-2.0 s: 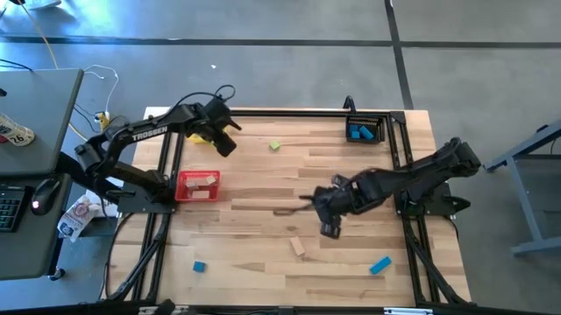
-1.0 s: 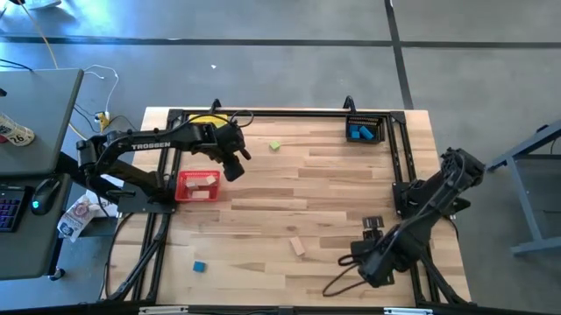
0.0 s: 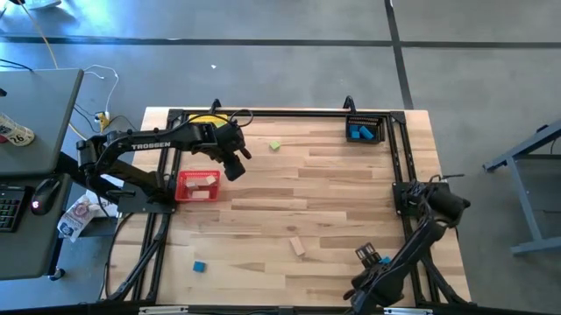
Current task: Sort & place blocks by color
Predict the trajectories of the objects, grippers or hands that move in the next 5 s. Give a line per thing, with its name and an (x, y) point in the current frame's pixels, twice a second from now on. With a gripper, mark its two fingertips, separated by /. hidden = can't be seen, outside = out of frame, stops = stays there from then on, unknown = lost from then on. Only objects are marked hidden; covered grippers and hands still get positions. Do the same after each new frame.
long blue block: (380, 265) (380, 265) (379, 265) hidden hidden hidden (365, 130) (367, 130) (369, 130) stops
robot's left gripper: (236, 157)/(238, 162) (236, 157)/(238, 162) (236, 157)/(238, 162) (237, 158)/(239, 163) (235, 180)/(235, 186) (235, 193)/(234, 199) (236, 194)/(235, 200) (235, 201)/(234, 207) (232, 208)/(231, 215) (230, 202)/(230, 209) (230, 194)/(230, 203)
robot's right gripper: (382, 273)/(375, 262) (381, 272)/(375, 262) (379, 268)/(377, 264) (354, 246)/(354, 242) (337, 191)/(339, 188) (344, 144)/(347, 141) (357, 122)/(360, 119) (359, 125)/(361, 122) (356, 126)/(364, 119) (336, 142)/(345, 135) (311, 170)/(318, 163)

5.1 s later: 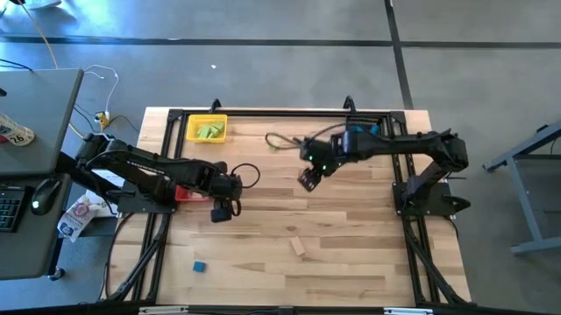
robot's left gripper: (230, 191)/(231, 201) (230, 188)/(231, 201) (230, 189)/(231, 201) (231, 189)/(232, 201) (231, 189)/(232, 201) (231, 188)/(232, 201) (231, 188)/(232, 201) (230, 188)/(232, 201) (231, 188)/(232, 201) (233, 188)/(234, 201) (251, 193)/(250, 206)
robot's right gripper: (307, 178)/(314, 171) (295, 205)/(302, 198) (286, 226)/(292, 218) (287, 238)/(294, 231) (290, 246)/(297, 239) (291, 244)/(299, 236) (293, 244)/(302, 236) (293, 250)/(301, 243) (298, 250)/(303, 244) (292, 241)/(294, 239) (273, 220)/(274, 218)

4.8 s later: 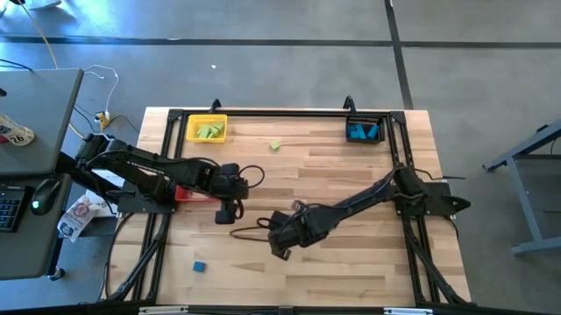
robot's left gripper: (242, 192)/(241, 205) (259, 198)/(257, 212) (261, 198)/(259, 211) (260, 204)/(259, 206) (247, 197)/(247, 199) (215, 175)/(215, 177) (195, 181)/(196, 183) (192, 180)/(195, 187) (193, 184)/(196, 193) (198, 217)/(199, 226) (195, 248)/(195, 259)
robot's right gripper: (280, 229)/(281, 227) (268, 213)/(269, 210) (259, 208)/(259, 206) (259, 207)/(260, 204) (257, 205)/(260, 196) stops

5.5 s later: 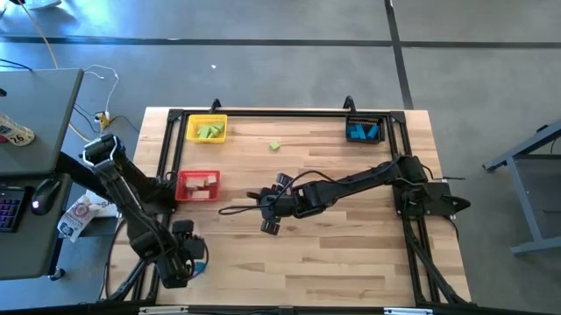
blue cube: (199, 266) hidden hidden hidden hidden (245, 227) hidden hidden hidden hidden hidden
robot's left gripper: (194, 250)/(192, 265) (196, 252)/(194, 267) (200, 258)/(197, 272) (201, 257)/(199, 267) (215, 248)/(214, 254) (240, 225)/(239, 232) (251, 214)/(251, 221) (256, 209)/(256, 216) (256, 206)/(257, 216) (253, 195)/(255, 210) (251, 168)/(254, 182)
robot's right gripper: (261, 207)/(264, 197) (261, 207)/(265, 197) (262, 207)/(265, 197) (264, 207)/(268, 197) (264, 216)/(267, 205) (257, 225)/(256, 214) (254, 225)/(253, 213) (256, 218)/(255, 209) (256, 217)/(256, 210) (262, 204)/(263, 198) (282, 163)/(285, 157)

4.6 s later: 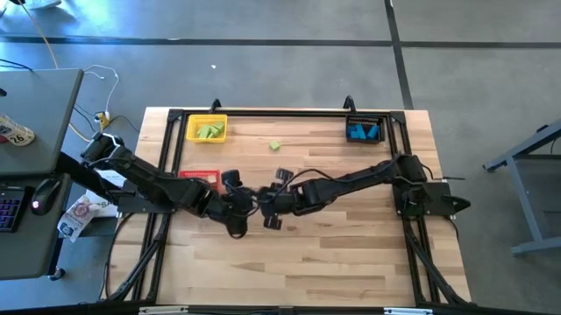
robot's left gripper: (253, 191)/(255, 205) (250, 161)/(254, 174) (242, 135)/(247, 148) (255, 134)/(259, 146) (255, 120)/(260, 132) (265, 131)/(266, 145) (255, 117)/(258, 130) (251, 111)/(255, 123) (249, 109)/(253, 121) (249, 109)/(253, 121) (235, 100)/(242, 111)
robot's right gripper: (264, 198)/(265, 192) (289, 156)/(292, 151) (310, 134)/(314, 129) (316, 128)/(319, 124) (293, 121)/(297, 116) (302, 100)/(306, 96) (337, 108)/(341, 104) (354, 128)/(358, 125) (362, 135)/(369, 127) (340, 122)/(348, 115) (296, 131)/(301, 123)

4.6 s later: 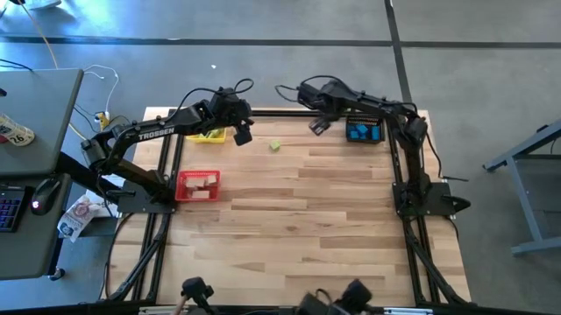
robot's left gripper: (248, 109)/(253, 121) (233, 98)/(240, 109) (229, 96)/(236, 106) (230, 96)/(237, 107) (215, 88)/(225, 97) (209, 86)/(219, 94) (211, 87)/(221, 95) (212, 87)/(222, 96) (226, 97)/(233, 106) (243, 110)/(249, 119) (259, 123)/(264, 133)
robot's right gripper: (330, 122)/(338, 115) (290, 130)/(295, 122) (268, 126)/(275, 117) (268, 136)/(277, 128) (269, 142)/(277, 134) (270, 146)/(278, 138) (271, 146)/(279, 138) (272, 137)/(280, 128) (277, 126)/(286, 117) (285, 104)/(294, 95) (288, 103)/(297, 95)

